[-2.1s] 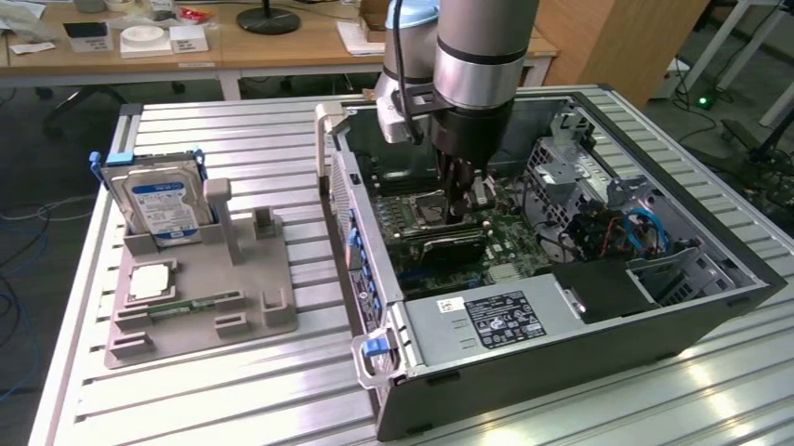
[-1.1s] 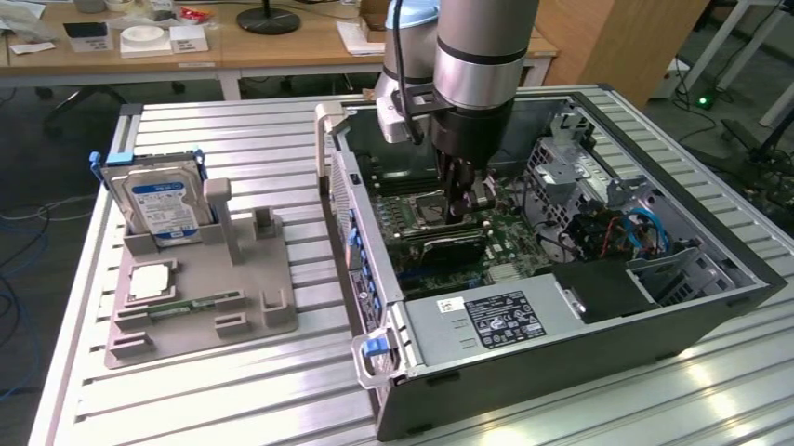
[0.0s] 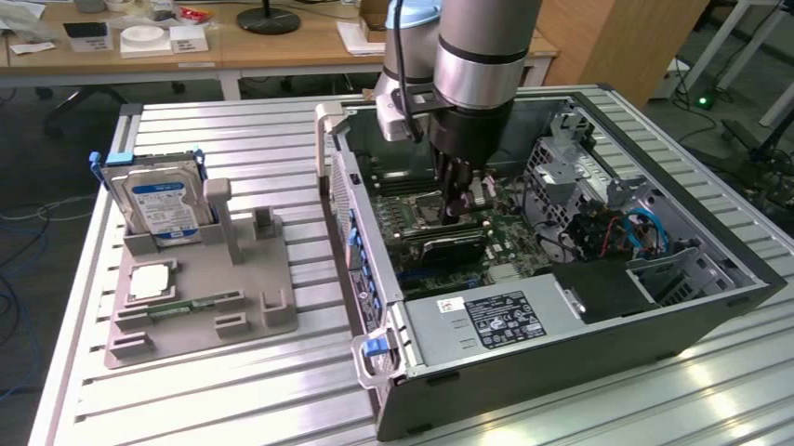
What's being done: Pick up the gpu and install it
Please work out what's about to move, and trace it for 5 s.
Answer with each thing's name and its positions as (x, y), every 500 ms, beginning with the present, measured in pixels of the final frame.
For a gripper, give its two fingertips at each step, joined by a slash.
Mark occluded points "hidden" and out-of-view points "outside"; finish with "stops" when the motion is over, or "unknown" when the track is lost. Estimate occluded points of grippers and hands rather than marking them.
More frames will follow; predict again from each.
gripper: (446, 223)/(446, 223) (437, 225)/(437, 225) (435, 226)/(436, 226) (425, 228)/(425, 228) (416, 229)/(416, 229) (405, 230)/(405, 230) (399, 231)/(399, 231) (397, 229)/(397, 229) (390, 230)/(390, 230) (389, 227)/(389, 228) (383, 228)/(383, 228)

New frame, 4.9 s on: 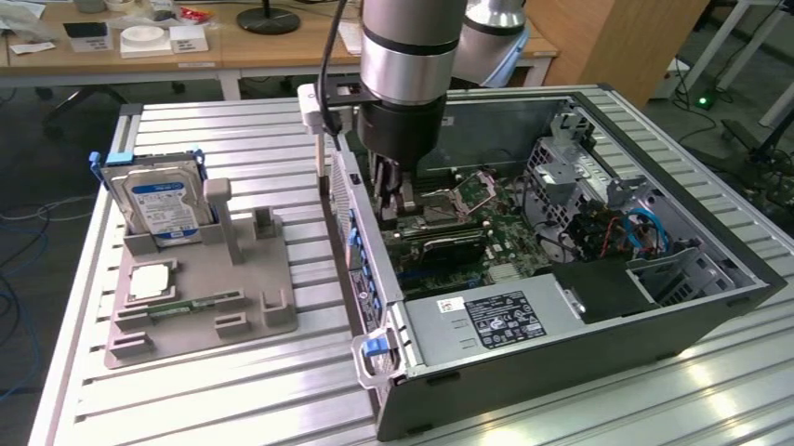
gripper: (384, 228)/(384, 228) (383, 230)/(383, 230) (382, 232)/(382, 232) (383, 233)/(383, 233) (388, 233)/(388, 233) (391, 233)/(391, 233) (395, 234)/(395, 234) (406, 232)/(406, 232) (414, 233)/(414, 233) stops

